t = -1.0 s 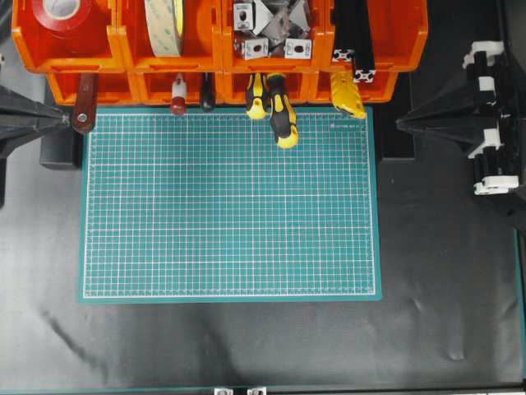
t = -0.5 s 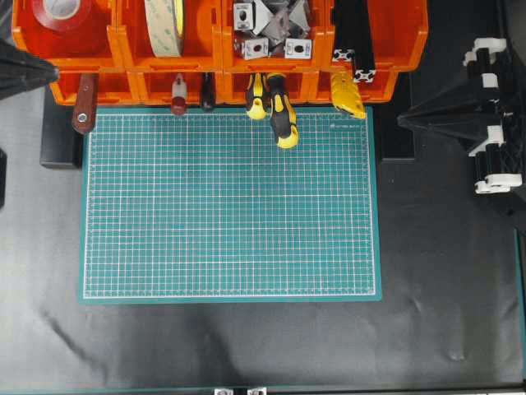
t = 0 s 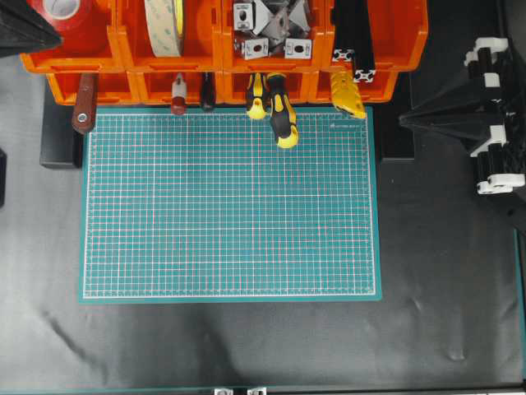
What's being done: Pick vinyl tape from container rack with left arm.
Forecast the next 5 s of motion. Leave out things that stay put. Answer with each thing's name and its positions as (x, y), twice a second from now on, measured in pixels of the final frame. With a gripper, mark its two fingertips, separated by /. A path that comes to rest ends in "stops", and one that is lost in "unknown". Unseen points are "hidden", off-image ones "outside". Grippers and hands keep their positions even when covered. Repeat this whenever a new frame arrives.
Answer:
red vinyl tape roll: (62, 7) (62, 7) (60, 8) (60, 7) (62, 2) hidden (140, 165) (205, 221) hidden (206, 223) (206, 223)
robot's left gripper: (63, 38)/(64, 45) (53, 9)/(54, 59) outside/(72, 60) (77, 4)/(80, 63) (82, 18)/(83, 40) outside/(52, 4) (142, 179)/(137, 203) (205, 228)/(202, 245) (210, 232)/(207, 247) (220, 208)/(211, 264) (200, 188)/(188, 251)
robot's right gripper: (409, 121)/(408, 111) (409, 123)/(408, 112) (409, 124)/(408, 114) (409, 124)/(408, 114) (410, 124)/(408, 114) (427, 118)/(426, 107) (432, 117)/(431, 106) (440, 114)/(439, 103) (441, 114)/(440, 103) (441, 114)/(440, 103) (435, 118)/(434, 107)

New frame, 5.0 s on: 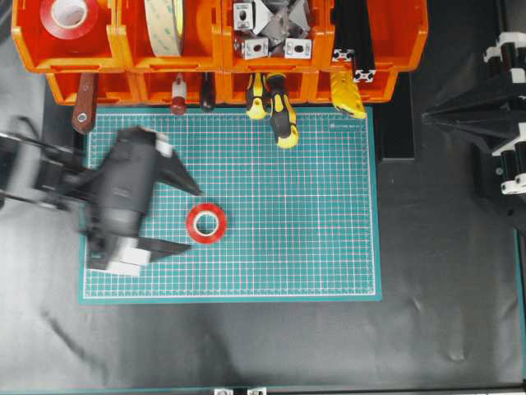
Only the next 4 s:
robot's left gripper: (201, 189)/(189, 252) (80, 155)/(58, 228) outside outside (6, 106)/outside (19, 112)/outside (20, 113)/outside (27, 116)/(8, 185) (30, 117)/(11, 186)
robot's right gripper: (435, 118)/(434, 107) (438, 118)/(437, 107) (438, 118)/(437, 107) (440, 130)/(438, 119) (442, 132)/(440, 121) (440, 136)/(438, 125) (440, 136)/(438, 125) (448, 131)/(446, 120) (438, 138)/(436, 127)

